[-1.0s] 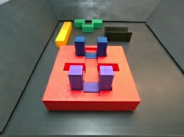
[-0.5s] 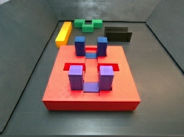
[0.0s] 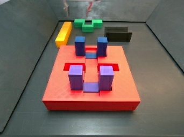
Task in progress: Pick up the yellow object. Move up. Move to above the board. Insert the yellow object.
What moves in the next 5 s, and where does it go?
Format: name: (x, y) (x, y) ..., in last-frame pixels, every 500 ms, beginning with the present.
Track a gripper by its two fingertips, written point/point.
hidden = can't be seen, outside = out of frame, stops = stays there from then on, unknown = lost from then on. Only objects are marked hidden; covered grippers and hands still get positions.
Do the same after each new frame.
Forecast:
yellow bar: (64, 34) (64, 34) (64, 34) (64, 34) (65, 34) (65, 33) (63, 33) (63, 33) (64, 29) hidden hidden
gripper: (86, 16)/(69, 15) (79, 24)/(62, 23) (75, 32)/(59, 31) (74, 35)/(58, 33) (74, 34)/(58, 33) (69, 34)/(62, 33) (68, 33)/(61, 32) (68, 34)/(60, 33) (67, 25)/(59, 24) outside outside

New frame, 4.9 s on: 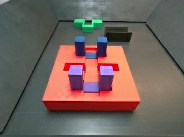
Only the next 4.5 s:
yellow bar: hidden hidden hidden (89, 0) (89, 12) (90, 31) (91, 50) (91, 56) (91, 63) (92, 68)
gripper: outside outside outside outside outside (106, 31)/(90, 31) (98, 47)/(84, 46) (96, 53)/(83, 52) (97, 60)/(84, 59) (98, 66)/(86, 66)

